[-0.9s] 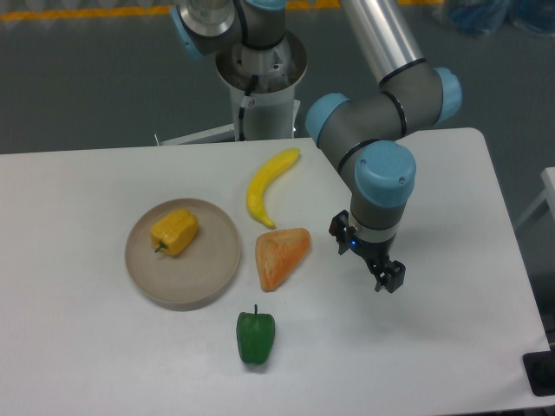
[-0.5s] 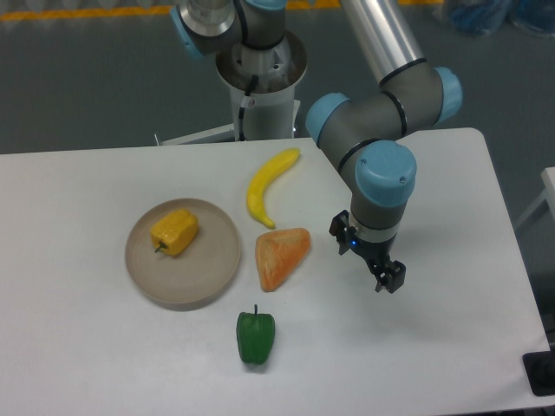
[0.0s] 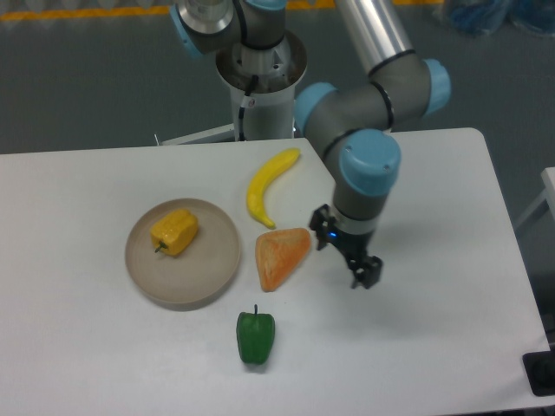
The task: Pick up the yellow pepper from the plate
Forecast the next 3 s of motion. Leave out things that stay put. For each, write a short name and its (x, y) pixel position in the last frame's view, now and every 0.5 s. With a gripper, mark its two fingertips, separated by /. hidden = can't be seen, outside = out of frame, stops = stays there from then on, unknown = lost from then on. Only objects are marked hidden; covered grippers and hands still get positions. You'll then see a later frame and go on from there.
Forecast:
yellow bell pepper: (174, 231) (174, 231) (174, 231) (171, 231) (180, 235) (269, 254) (338, 267)
gripper: (364, 283)/(332, 249) (226, 255)/(197, 221) (187, 235)/(155, 207) (189, 239)/(156, 213) (173, 235)/(173, 235) (267, 253)/(267, 253) (378, 267)/(378, 267)

